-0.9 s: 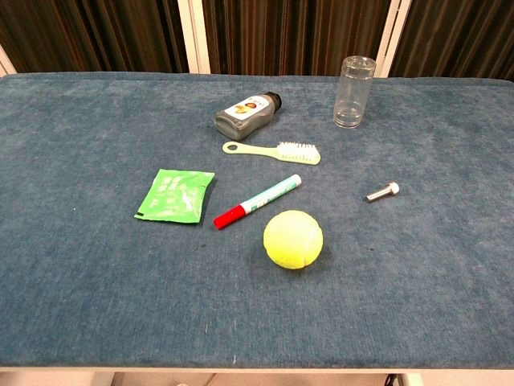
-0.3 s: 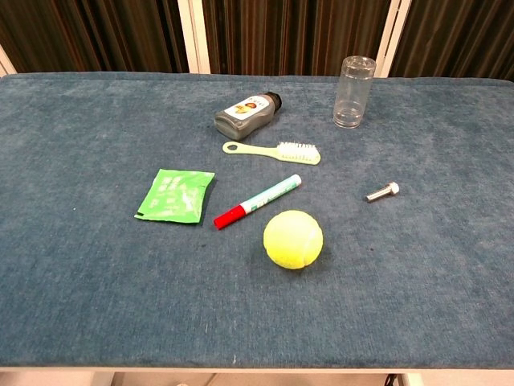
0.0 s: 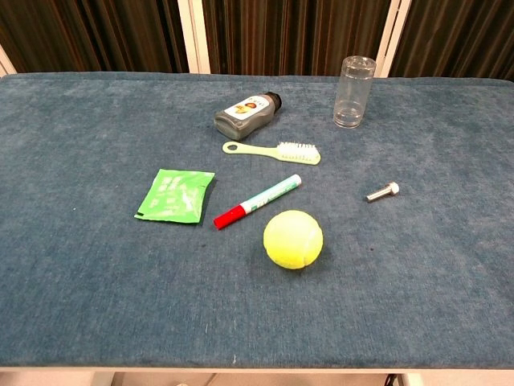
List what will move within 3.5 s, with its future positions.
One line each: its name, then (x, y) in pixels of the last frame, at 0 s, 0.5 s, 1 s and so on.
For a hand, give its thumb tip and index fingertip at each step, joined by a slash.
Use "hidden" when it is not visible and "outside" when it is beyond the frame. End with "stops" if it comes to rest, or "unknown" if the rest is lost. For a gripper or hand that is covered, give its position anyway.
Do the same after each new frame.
silver hex bolt: (383, 191) (383, 191) (383, 191) (383, 191) (383, 191) (382, 188) (370, 162) (338, 96)
robot hand: outside outside (434, 187)/(418, 158) (399, 191)/(388, 172) (378, 199)/(367, 180) (377, 194)/(375, 186) (365, 167)/(364, 158) (335, 101)/(332, 89)

